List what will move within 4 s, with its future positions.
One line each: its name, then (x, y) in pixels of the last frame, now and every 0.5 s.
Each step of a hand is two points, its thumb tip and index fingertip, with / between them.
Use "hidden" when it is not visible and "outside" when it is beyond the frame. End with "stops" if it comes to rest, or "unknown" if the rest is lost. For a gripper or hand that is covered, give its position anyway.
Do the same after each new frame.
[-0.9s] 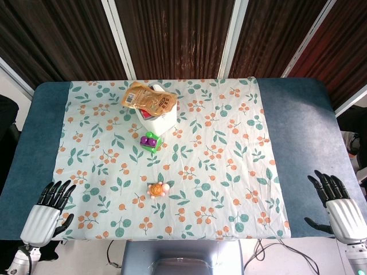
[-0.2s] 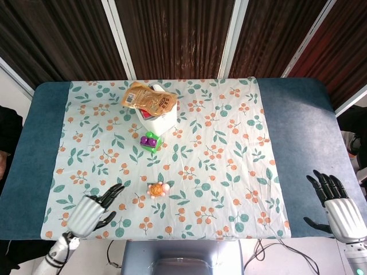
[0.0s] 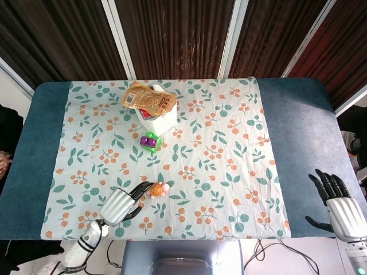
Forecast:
left robot hand: (140, 207)/(153, 184) (156, 199)/(168, 178) (155, 194)/(160, 183) (155, 190)/(160, 178) (156, 194)/(168, 174) (154, 194)/(159, 182) (155, 194)/(160, 182) (149, 195)/(158, 178) (103, 206)/(107, 179)
right robot hand: (306, 217)/(309, 175) (310, 216)/(315, 173) (311, 216)/(316, 173) (311, 216)/(317, 173) (311, 217)/(317, 174) (313, 215)/(319, 173) (312, 216)/(318, 173) (311, 218)/(316, 175) (304, 220)/(306, 178)

